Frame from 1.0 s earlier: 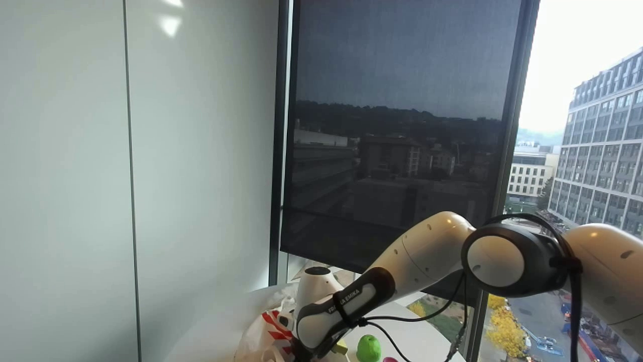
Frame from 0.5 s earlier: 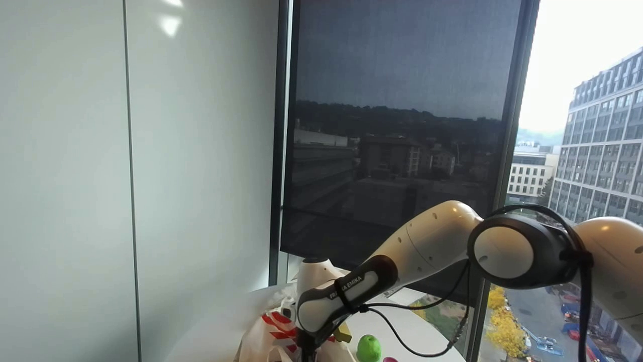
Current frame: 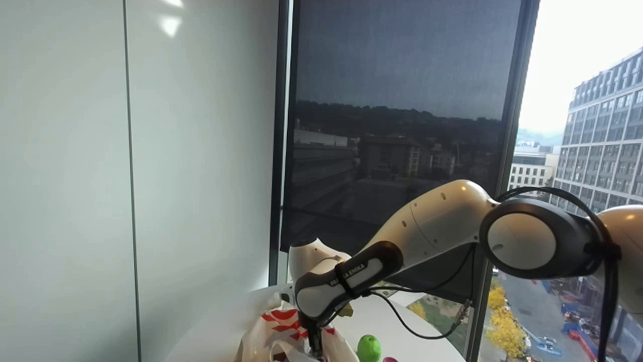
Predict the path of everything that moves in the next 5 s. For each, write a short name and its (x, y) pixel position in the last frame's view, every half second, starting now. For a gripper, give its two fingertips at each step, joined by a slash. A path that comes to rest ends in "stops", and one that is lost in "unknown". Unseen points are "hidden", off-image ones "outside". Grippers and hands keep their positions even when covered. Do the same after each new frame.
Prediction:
pink cloth: hidden hidden hidden hidden hidden hidden hidden hidden (337, 355) (336, 331) (342, 312)
gripper: (318, 357)/(318, 361) (320, 325)/(321, 329) (339, 309)/(341, 313) (336, 343)/(344, 360) outside outside outside outside outside (320, 315)/(320, 317) (340, 295)/(340, 297)

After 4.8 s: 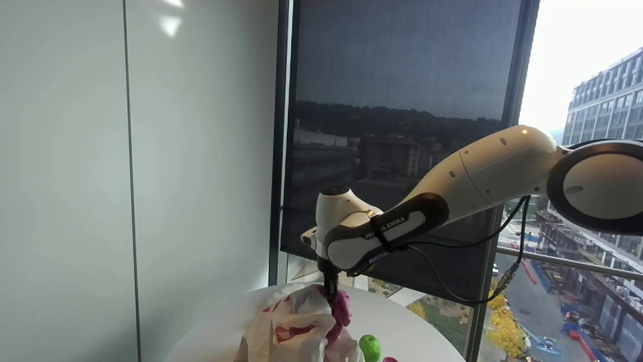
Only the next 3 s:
pink cloth: (335, 317) (352, 306) (370, 295) (387, 287) (396, 317) (401, 337) (403, 343)
gripper: (329, 299)/(329, 301) (356, 305)/(357, 307) (366, 274)/(366, 277) (396, 273)/(396, 276) (407, 295)/(407, 298) (398, 290)/(394, 304) (366, 271)/(361, 291)

